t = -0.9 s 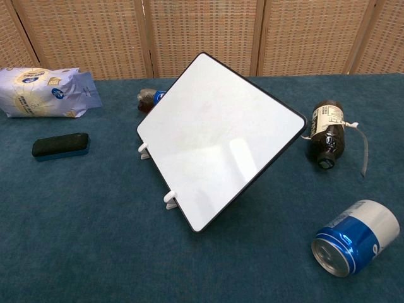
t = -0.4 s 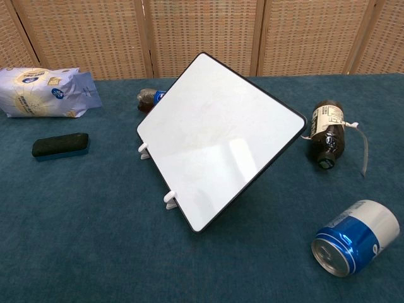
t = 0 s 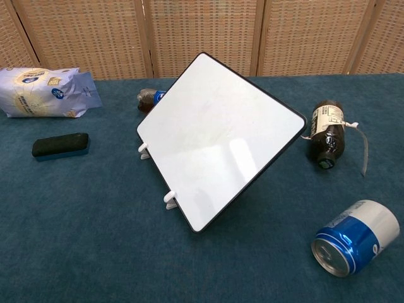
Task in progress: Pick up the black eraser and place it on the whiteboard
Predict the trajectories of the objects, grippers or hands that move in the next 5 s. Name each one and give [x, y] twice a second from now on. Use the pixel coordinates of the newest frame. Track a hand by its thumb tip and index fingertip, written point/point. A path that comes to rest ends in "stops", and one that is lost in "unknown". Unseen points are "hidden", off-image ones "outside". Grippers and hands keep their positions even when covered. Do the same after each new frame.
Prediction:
black eraser with blue base: [61, 146] [61, 146] [61, 146] [61, 146] [61, 146] [61, 146] [61, 146] [61, 146] [61, 146] [59, 146] [78, 125]
five-fingered robot hand: outside outside outside [23, 139]/[40, 104] [42, 147]/[56, 116] [54, 152]/[66, 123] [56, 157]/[68, 129] [59, 162]/[71, 133] [64, 155]/[73, 134] [63, 155]/[71, 134] [80, 134]/[89, 111]

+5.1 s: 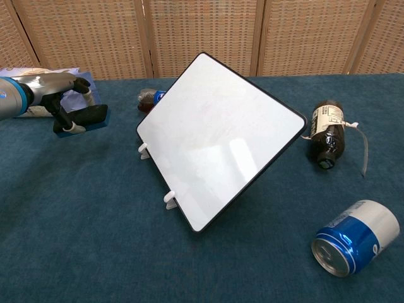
black eraser with blue base: [81, 121] [129, 77] [174, 72] [189, 104] [198, 109] [193, 113] [189, 112] stops
five-fingered robot hand: [84, 130]/[92, 107] [127, 93]/[140, 62] [170, 90]/[185, 56] [184, 118]/[202, 88] [193, 124]/[209, 93] [188, 128]/[205, 97] [184, 126]/[201, 96] [181, 127]/[205, 83] [163, 114]/[193, 52] [32, 123]/[58, 39] outside

